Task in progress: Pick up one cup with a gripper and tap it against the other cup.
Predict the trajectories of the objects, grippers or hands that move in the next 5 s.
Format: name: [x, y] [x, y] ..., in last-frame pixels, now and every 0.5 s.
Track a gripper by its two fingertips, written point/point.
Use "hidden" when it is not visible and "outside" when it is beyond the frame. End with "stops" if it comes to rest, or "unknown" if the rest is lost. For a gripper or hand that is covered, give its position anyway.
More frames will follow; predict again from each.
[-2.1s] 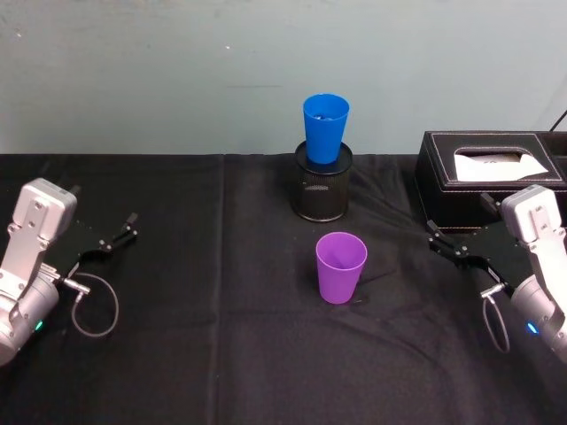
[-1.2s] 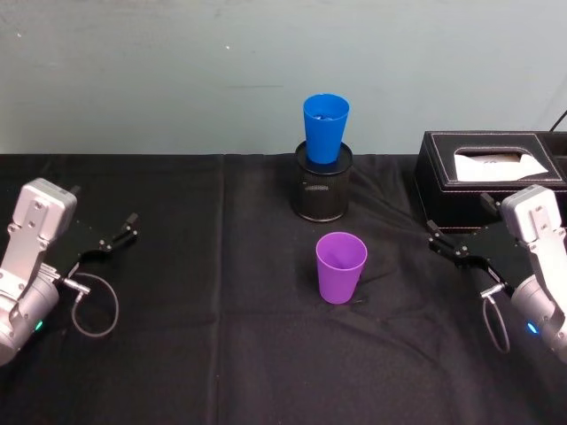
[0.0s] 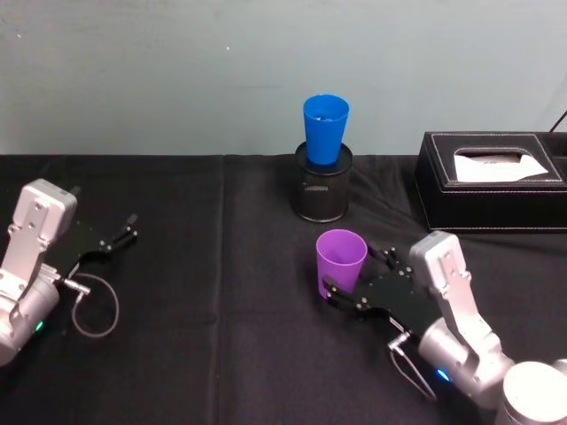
purple plastic cup: [340, 264] [335, 262] [341, 242] [346, 223] [353, 210] stops
robot's right gripper: [326, 279]/[370, 248] [305, 268]/[348, 241] [309, 258]/[345, 237] [318, 222]/[353, 202] [326, 206]/[361, 186] stops

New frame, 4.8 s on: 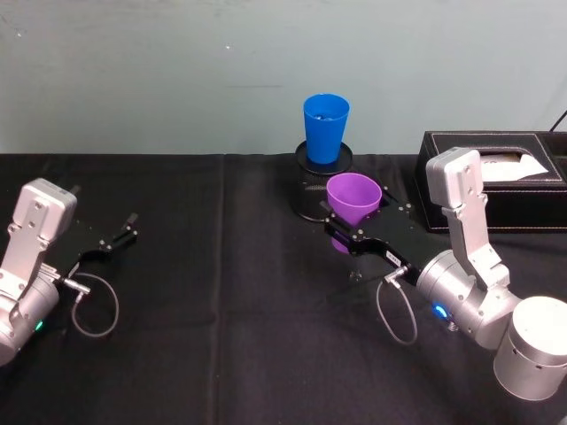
purple plastic cup: [352, 212] [352, 212] [352, 212] [352, 212] [352, 212] [352, 212] [344, 191] [338, 168] [336, 157] stops
robot's right gripper: [324, 207]/[359, 187] [324, 207]/[359, 187] [324, 207]/[359, 187] [324, 207]/[359, 187] [324, 207]/[359, 187] [324, 207]/[359, 187] [320, 186]/[354, 169] [311, 161]/[344, 147] [310, 147]/[343, 134] stops

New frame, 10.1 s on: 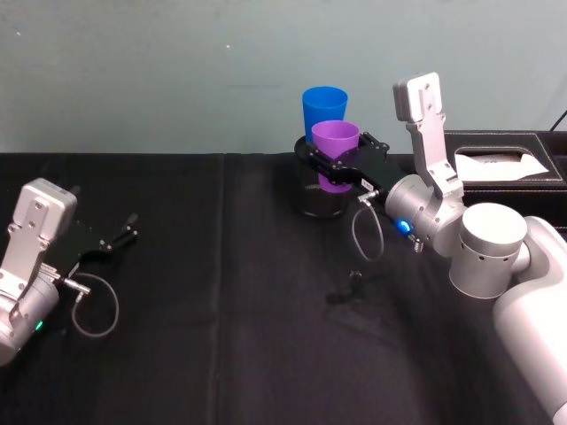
purple plastic cup: [335, 155] [335, 155] [335, 155] [335, 155] [335, 155] [335, 155] [335, 161] [338, 194] [340, 223] [336, 238] [333, 254]
robot's right gripper: [310, 147]/[343, 134] [310, 147]/[343, 134] [310, 147]/[343, 134] [310, 147]/[343, 134] [310, 147]/[343, 134] [310, 147]/[343, 134] [310, 147]/[343, 134] [316, 160]/[349, 147] [313, 223]/[346, 206] [300, 248]/[342, 226] [339, 200]/[389, 182]

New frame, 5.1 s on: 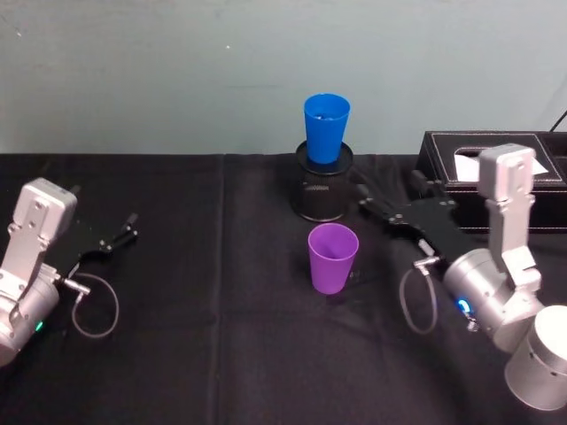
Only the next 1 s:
robot's right gripper: [361, 191]/[413, 176] [396, 200]/[450, 191] [396, 199]/[450, 190]

